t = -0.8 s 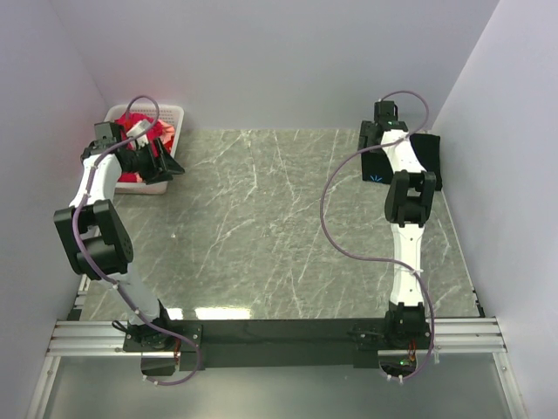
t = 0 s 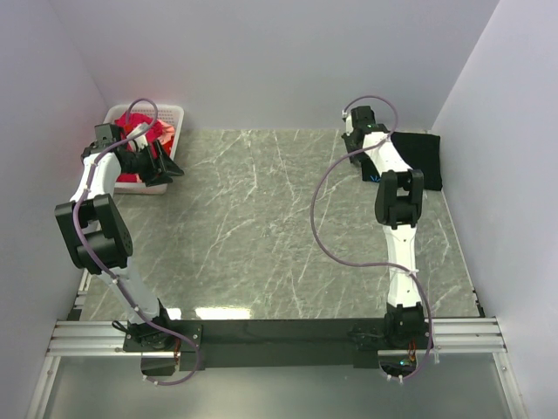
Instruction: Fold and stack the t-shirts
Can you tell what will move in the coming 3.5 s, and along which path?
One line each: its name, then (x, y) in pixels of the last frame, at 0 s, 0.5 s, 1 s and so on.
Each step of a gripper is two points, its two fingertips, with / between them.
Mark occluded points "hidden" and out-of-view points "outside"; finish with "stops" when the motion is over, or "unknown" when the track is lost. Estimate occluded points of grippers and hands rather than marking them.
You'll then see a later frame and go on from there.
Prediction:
robot's left gripper: (173, 180)/(183, 173) (174, 179)/(184, 172) (174, 179)/(184, 172) (174, 177)/(184, 170) (174, 177)/(184, 170) (172, 177)/(186, 167) (178, 133)/(200, 134) (202, 168)/(225, 172)
robot's right gripper: (354, 162)/(359, 161) (356, 158)/(361, 157) (362, 148)/(368, 147) (364, 164)/(365, 164) (365, 170)/(365, 170) (355, 174)/(369, 170) (354, 129)/(376, 125) (339, 180)/(359, 179)

